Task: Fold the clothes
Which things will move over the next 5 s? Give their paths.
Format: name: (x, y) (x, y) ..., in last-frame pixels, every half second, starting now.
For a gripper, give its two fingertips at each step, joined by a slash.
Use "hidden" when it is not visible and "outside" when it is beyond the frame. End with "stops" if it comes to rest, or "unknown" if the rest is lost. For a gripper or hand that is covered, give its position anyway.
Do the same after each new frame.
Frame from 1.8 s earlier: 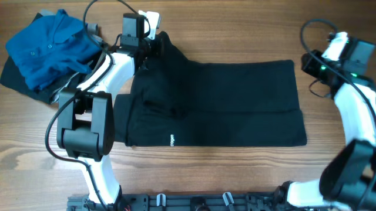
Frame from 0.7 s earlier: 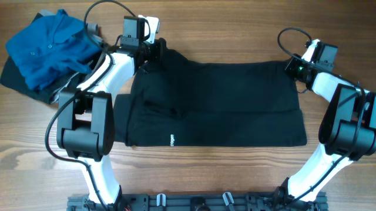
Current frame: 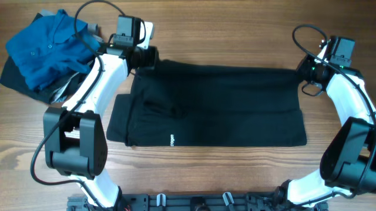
black shirt: (209, 105) (208, 115) stops
robot's left gripper: (150, 56)/(150, 56) (143, 84)/(144, 84) (142, 83)/(142, 83) (142, 85)/(142, 85) (142, 85)/(142, 85) (142, 84)/(142, 84) (142, 84)/(142, 84) (142, 83)/(142, 83) (142, 83)/(142, 83) (138, 91)/(138, 91) (138, 100)/(138, 100)
robot's right gripper: (305, 69)/(305, 69) (309, 93)/(309, 93) (302, 89)/(303, 89) (299, 75)/(299, 75) (292, 79)/(310, 83) (294, 90)/(297, 91) (300, 83)/(301, 83) (292, 87)/(300, 89) (295, 88)/(296, 88) (306, 101)/(307, 101) (307, 107)/(307, 107)

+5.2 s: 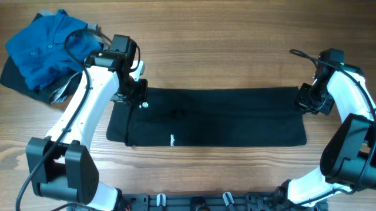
robot's left gripper: (137, 100)/(139, 100) (135, 97)/(153, 98) (153, 87)/(165, 89) (167, 97)/(167, 97) (167, 83)/(183, 89) (170, 89)/(173, 90) (167, 97)/(183, 102) (163, 90)/(177, 94) (175, 109)/(175, 109) (174, 122)/(184, 127) (156, 91)/(156, 91)
robot's right gripper: (307, 108)/(307, 108) (303, 109)/(315, 114) (293, 85)/(305, 91) stops

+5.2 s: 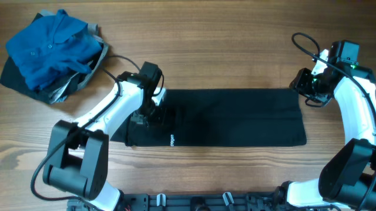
black shirt: (207, 117) (207, 117) (207, 117) (207, 117) (207, 117) (207, 117) (207, 117) (207, 117) (207, 117) (207, 117) (192, 114)
robot's left gripper: (157, 124)/(157, 124) (164, 95)/(165, 95) (169, 116)/(170, 117) (172, 131)/(172, 131) (178, 121)/(179, 122) (154, 102)/(163, 104) (141, 124)/(157, 123) (155, 133)/(155, 133) (140, 114)/(153, 111) (140, 109)/(141, 108) (117, 105)/(120, 103)
robot's right gripper: (291, 84)/(303, 90) (291, 84)/(303, 90) (291, 84)/(303, 90) (291, 84)/(303, 90) (291, 84)/(303, 90) (291, 85)/(303, 91) (291, 85)/(302, 91) (291, 85)/(302, 91) (291, 86)/(303, 92) (298, 95)/(315, 104) (270, 102)/(284, 107)

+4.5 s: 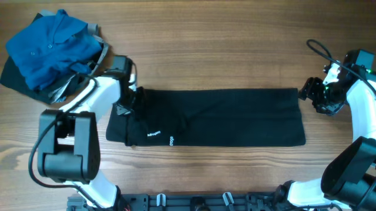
black shirt: (207, 117) (192, 114) (181, 112) (181, 112) (181, 112) (181, 112) (181, 112) (181, 112) (181, 113) (181, 114) (187, 113)
robot's left gripper: (140, 109)/(141, 108) (117, 105)/(120, 103) (113, 104)/(118, 101) (112, 104)/(118, 102) (112, 105)/(118, 103) (112, 106)/(118, 103) (112, 106)/(118, 104) (112, 107)/(118, 104) (112, 108)/(118, 105) (104, 88)/(116, 83) (102, 87)/(115, 82)
robot's right gripper: (298, 95)/(315, 104) (270, 102)/(284, 107) (272, 97)/(284, 105) (267, 102)/(276, 109) (268, 98)/(276, 102) (263, 105)/(266, 106) (259, 104)/(265, 106) (270, 106)/(270, 106) (274, 102)/(285, 107) (263, 106)/(272, 112) (284, 110)/(285, 110)

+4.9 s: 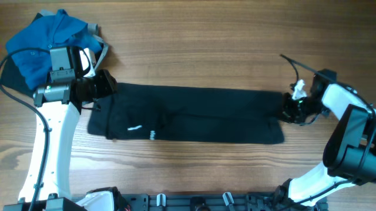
robot's right gripper: (272, 113)/(273, 114) (287, 93)/(288, 93) (228, 92)/(229, 92) (224, 92)/(231, 94) (207, 90)/(208, 90) (227, 103)/(228, 103) (227, 104)/(227, 104) (205, 132)/(205, 132) (207, 111)/(208, 111) (216, 86)/(216, 86) (189, 88)/(189, 88)

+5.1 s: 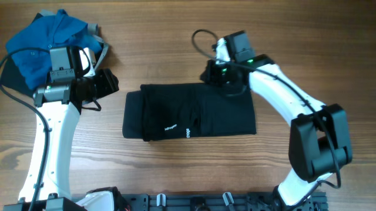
black shirt: (190, 111) (190, 111) (190, 111) (190, 111) (193, 111) (205, 110) (211, 110) (199, 111) (187, 111) (187, 110) (190, 108)
robot's left gripper: (100, 87)/(116, 81) (100, 87)/(116, 80) (100, 89)/(117, 82) (113, 105)/(136, 96) (133, 113)/(150, 107) (156, 116)/(165, 115) (169, 114)/(174, 113) (133, 94)/(135, 93) (184, 97)/(188, 98) (181, 105)/(200, 110) (139, 86)/(161, 84)
robot's right gripper: (199, 79)/(199, 79) (211, 78)/(211, 78) (197, 101)/(197, 101) (224, 74)/(236, 77) (231, 76)/(243, 79) (231, 77)/(243, 80) (231, 77)/(243, 80) (232, 78)/(244, 80) (233, 78)/(245, 81) (232, 80)/(245, 81) (201, 95)/(202, 95)

